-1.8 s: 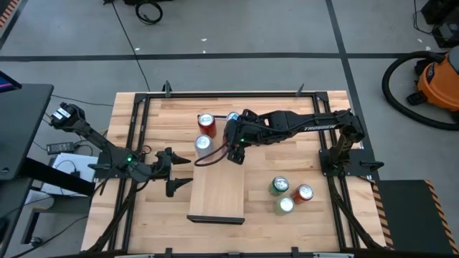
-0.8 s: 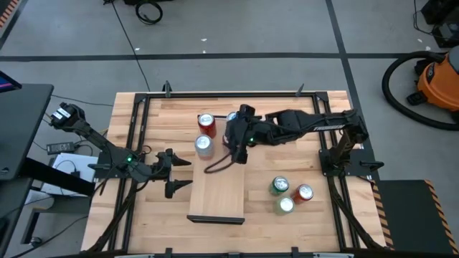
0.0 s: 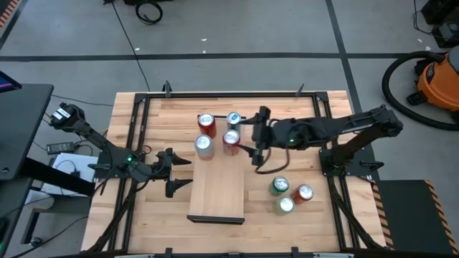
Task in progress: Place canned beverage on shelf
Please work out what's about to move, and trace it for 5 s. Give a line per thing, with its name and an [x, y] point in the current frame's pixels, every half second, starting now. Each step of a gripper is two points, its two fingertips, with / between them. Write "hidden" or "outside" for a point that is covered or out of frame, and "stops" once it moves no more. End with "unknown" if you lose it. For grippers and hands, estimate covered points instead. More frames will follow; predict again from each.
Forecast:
robot's left gripper: [191, 163]/[193, 180] [190, 159]/[193, 176] [189, 146]/[196, 161] [189, 139]/[197, 153] [191, 146]/[197, 161] [193, 157]/[195, 173] [192, 158]/[195, 175] [192, 158]/[195, 175] [193, 160]/[195, 177] [192, 160]/[195, 177] [192, 164]/[193, 180]
robot's right gripper: [234, 144]/[238, 123] [249, 145]/[253, 126] [262, 143]/[267, 125] [264, 140]/[269, 123] [262, 143]/[267, 126] [242, 154]/[245, 136] [235, 156]/[238, 139] [236, 162]/[238, 144] [246, 164]/[248, 148] [262, 181]/[264, 164] [268, 183]/[269, 167]

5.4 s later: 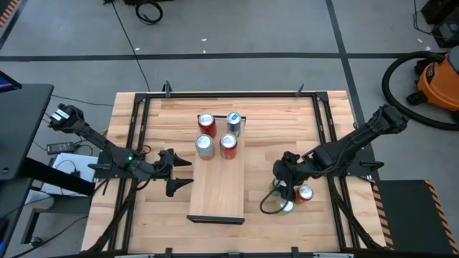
dark green soda can: [278, 186] [279, 186] [280, 183] [278, 176] [268, 170] [252, 175] [237, 181] [227, 183] [226, 185] [226, 187] [223, 186]
robot's left gripper: [192, 164]/[193, 180] [192, 164]/[193, 180] [191, 173]/[190, 190] [187, 185]/[181, 201] [188, 176]/[180, 197] [205, 181]/[202, 206] [215, 177]/[215, 200] [223, 175]/[223, 197] [228, 177]/[227, 198] [228, 178]/[227, 196] [224, 178]/[224, 195]
robot's right gripper: [274, 189]/[276, 173] [278, 189]/[281, 173] [279, 187]/[280, 172] [278, 180]/[277, 164] [269, 178]/[268, 160] [257, 185]/[254, 167] [239, 198]/[231, 180] [233, 192]/[225, 174] [232, 196]/[223, 179] [233, 196]/[223, 177] [244, 185]/[236, 162]

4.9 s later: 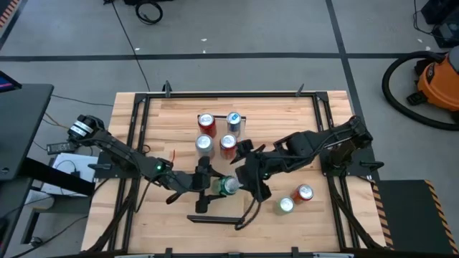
dark green soda can: [225, 186] [213, 187] [205, 180] [197, 172] [199, 171] stops
robot's left gripper: [226, 177]/[226, 195] [213, 176]/[215, 194] [201, 171]/[206, 188] [199, 165]/[201, 181] [200, 161]/[202, 176] [203, 162]/[205, 177] [203, 162]/[206, 181] [197, 161]/[202, 181] [180, 165]/[187, 185] stops
robot's right gripper: [239, 188]/[230, 164] [258, 181]/[255, 157] [267, 181]/[267, 158] [268, 181]/[267, 157] [266, 180]/[266, 157] [267, 182]/[266, 158] [266, 184]/[265, 161] [267, 185]/[266, 162] [270, 207]/[266, 186] [282, 216]/[277, 195] [287, 212]/[282, 193]

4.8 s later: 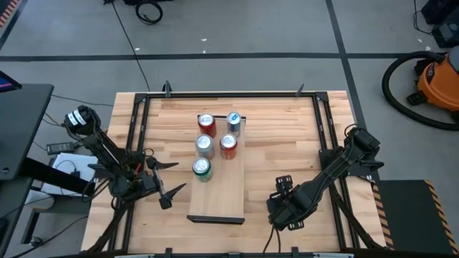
light green soda can: hidden hidden hidden hidden hidden hidden hidden hidden [257, 176] [245, 173] [243, 175]
robot's left gripper: [178, 164]/[185, 184] [180, 168]/[186, 188] [180, 168]/[186, 188] [180, 168]/[186, 188] [180, 169]/[185, 190] [180, 169]/[185, 191] [180, 169]/[185, 191] [180, 169]/[185, 190] [179, 169]/[185, 189] [180, 172]/[184, 193] [187, 183]/[191, 207]
robot's right gripper: [286, 213]/[282, 193] [287, 211]/[282, 196] [284, 207]/[280, 193] [270, 198]/[266, 184] [286, 204]/[284, 183] [289, 207]/[287, 186] [288, 206]/[283, 191] [280, 194]/[276, 177] [265, 182]/[261, 163] [255, 179]/[249, 161] [253, 184]/[246, 166]

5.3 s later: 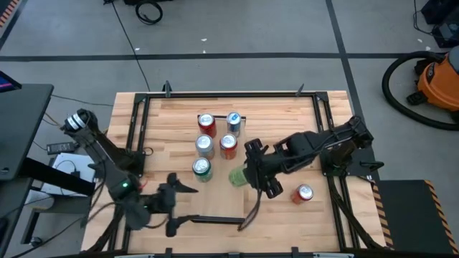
light green soda can: [242, 176] [247, 179] [253, 179] [256, 191] [252, 193] [251, 193] [252, 188] [257, 181] [257, 177] [254, 174] [255, 168]
robot's left gripper: [198, 191]/[199, 215] [215, 192]/[215, 214] [234, 182]/[234, 205] [247, 180]/[248, 202] [253, 182]/[253, 202] [253, 184]/[252, 202] [253, 180]/[253, 198] [253, 173]/[254, 191] [253, 167]/[256, 185] [250, 162]/[253, 181] [250, 158]/[254, 177]
robot's right gripper: [253, 182]/[245, 164] [259, 185]/[250, 168] [264, 186]/[256, 169] [268, 198]/[258, 180] [265, 200]/[255, 183] [263, 199]/[253, 181] [260, 201]/[251, 178] [273, 192]/[267, 166] [280, 187]/[280, 161] [274, 184]/[274, 160] [271, 177]/[272, 152]

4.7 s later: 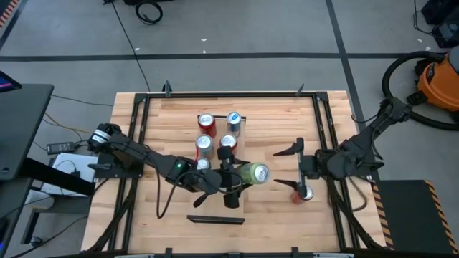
light green soda can: [253, 173] [256, 164] [257, 162] [257, 162] [257, 162] [257, 163] [257, 165] [250, 166] [240, 167] [231, 167] [228, 169]
robot's left gripper: [249, 161]/[253, 180] [252, 154]/[257, 173] [254, 152]/[259, 170] [254, 150]/[259, 169] [253, 150]/[259, 170] [251, 154]/[256, 177] [237, 160]/[240, 184] [215, 158]/[221, 183] [201, 155]/[209, 180] stops
robot's right gripper: [273, 180]/[273, 156] [270, 175]/[271, 149] [262, 172]/[262, 146] [251, 170]/[252, 148] [251, 170]/[252, 149] [250, 170]/[251, 149] [252, 175]/[252, 153] [240, 176]/[239, 157] [220, 179]/[221, 161] [218, 176]/[219, 158] [219, 176]/[221, 156]

